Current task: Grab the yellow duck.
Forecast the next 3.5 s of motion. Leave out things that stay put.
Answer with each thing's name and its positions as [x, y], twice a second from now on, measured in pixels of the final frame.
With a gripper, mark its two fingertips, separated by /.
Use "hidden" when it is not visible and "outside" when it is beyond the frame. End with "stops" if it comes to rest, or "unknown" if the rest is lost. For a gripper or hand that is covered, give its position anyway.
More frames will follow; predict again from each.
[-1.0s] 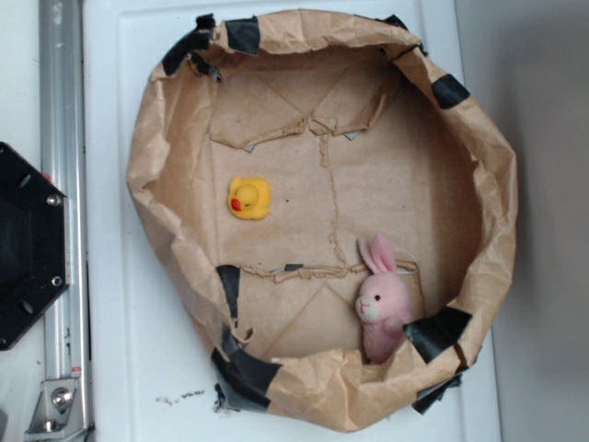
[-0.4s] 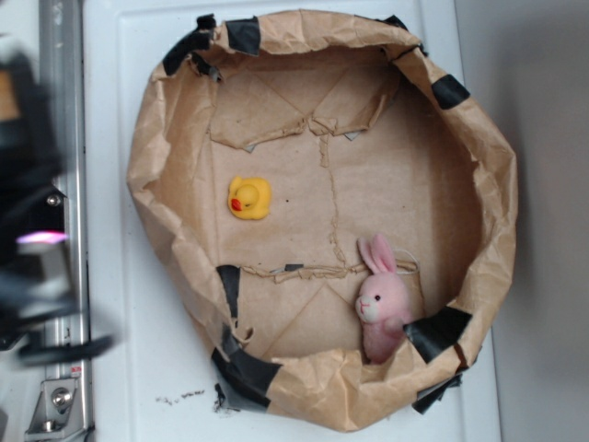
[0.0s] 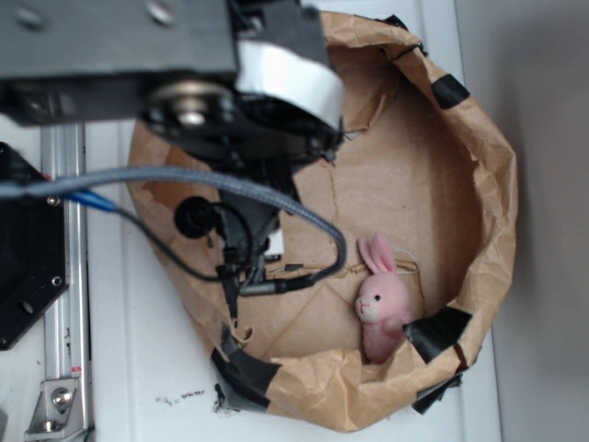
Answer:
yellow rubber duck: hidden hidden hidden hidden hidden [248, 198] [254, 204] [274, 198]
black robot gripper: [275, 249]/[267, 143] [255, 247]/[255, 154] [251, 246]/[252, 157] [253, 241]/[254, 155] [256, 232]/[258, 153] [262, 241]/[268, 167] [265, 227]/[270, 183] [284, 220]/[287, 176]

